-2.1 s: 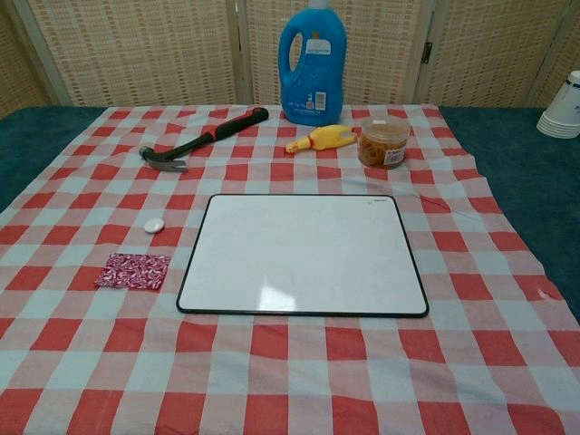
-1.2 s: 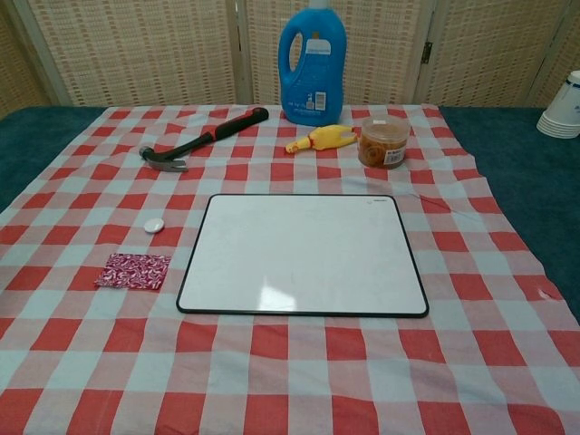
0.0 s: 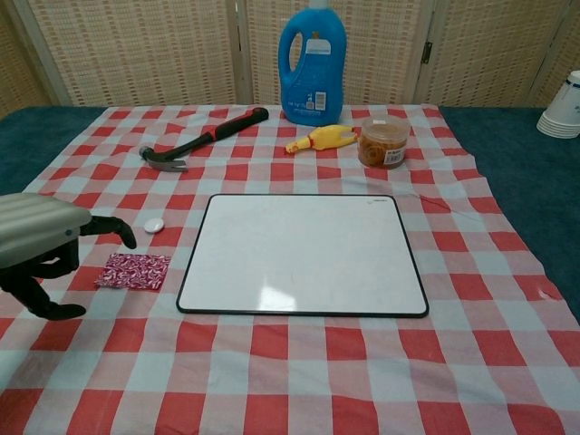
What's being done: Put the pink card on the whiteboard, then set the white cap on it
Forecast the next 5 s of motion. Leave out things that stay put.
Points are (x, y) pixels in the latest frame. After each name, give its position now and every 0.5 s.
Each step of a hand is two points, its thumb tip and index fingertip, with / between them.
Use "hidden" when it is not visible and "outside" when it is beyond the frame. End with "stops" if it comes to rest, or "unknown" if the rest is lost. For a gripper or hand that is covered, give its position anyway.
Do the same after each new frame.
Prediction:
pink patterned card: (133, 271) (133, 271) (133, 271) (133, 271) (133, 271) (134, 271) (138, 267) (196, 244) (249, 237) (279, 238) (285, 241)
robot hand: (84, 311)/(133, 247) (103, 293)/(140, 235) (106, 299)/(139, 244) (111, 302)/(143, 249) (118, 293)/(145, 251) (121, 290)/(145, 253) (124, 284)/(145, 250) (179, 262)/(201, 227) (234, 254)/(253, 218) (269, 255)/(283, 218) (250, 242)/(269, 200)

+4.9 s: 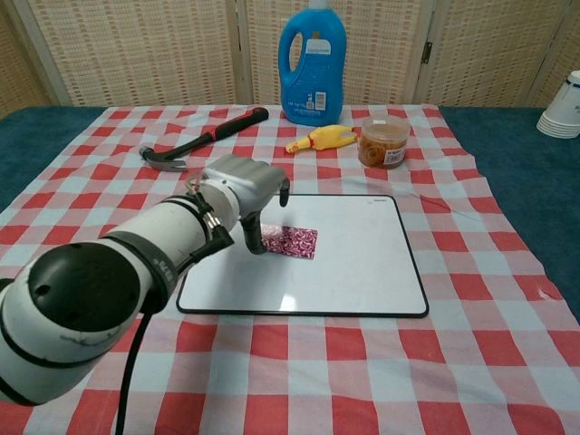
robot hand: (265, 250)/(283, 206) (194, 210)/(212, 179) (178, 223)/(192, 199) (161, 227)/(175, 203) (152, 228)/(165, 202) (149, 230)/(160, 208) (149, 235)/(159, 213) (148, 235)/(157, 216) (146, 236)/(154, 217) (149, 233)/(154, 217) (149, 231)/(153, 215)

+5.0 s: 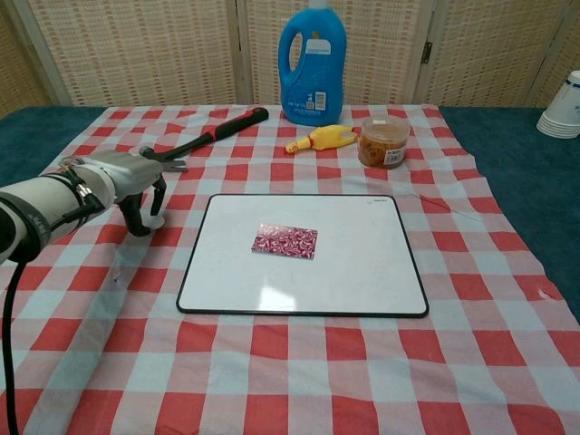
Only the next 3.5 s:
round white cap: (155, 222) (188, 208) (266, 219) (293, 229) (286, 227) (285, 236) stops
robot hand: (149, 231)/(153, 215) (183, 217)/(188, 200) (259, 229)/(264, 210) (286, 239)/(291, 220) (280, 237)/(285, 218) (277, 235)/(283, 210) (213, 193)/(226, 144) outside

